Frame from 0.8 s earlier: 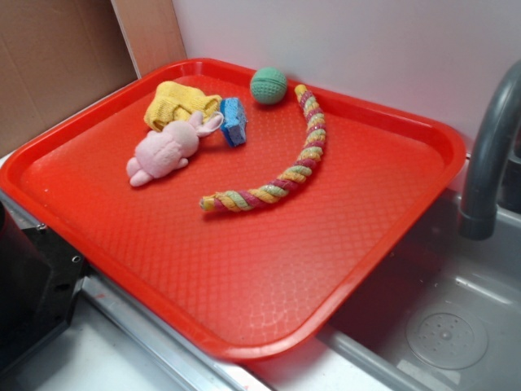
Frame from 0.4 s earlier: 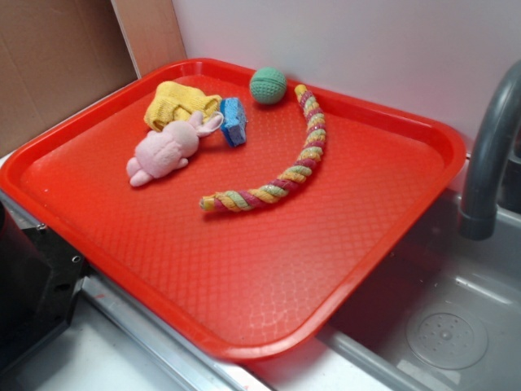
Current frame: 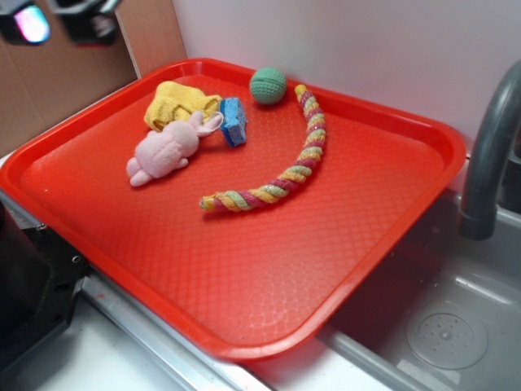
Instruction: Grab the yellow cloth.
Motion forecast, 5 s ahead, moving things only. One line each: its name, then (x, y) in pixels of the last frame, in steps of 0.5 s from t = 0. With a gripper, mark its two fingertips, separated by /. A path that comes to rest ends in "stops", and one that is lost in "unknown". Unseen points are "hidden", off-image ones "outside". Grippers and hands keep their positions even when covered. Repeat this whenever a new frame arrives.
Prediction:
yellow cloth: (181, 108) (181, 108) (181, 109) (181, 110) (182, 112) (151, 86) (138, 153) (140, 187) (140, 194) (140, 194) (137, 200)
black robot gripper: (35, 42)/(88, 42) (73, 72)/(113, 72) (112, 102)/(139, 102) (143, 127)/(159, 127) (147, 130)/(160, 131) (106, 81)/(121, 86) (50, 14)/(81, 29) (95, 38)/(115, 51) (128, 100)/(135, 119) (184, 157)/(175, 197) (195, 190)/(188, 218)

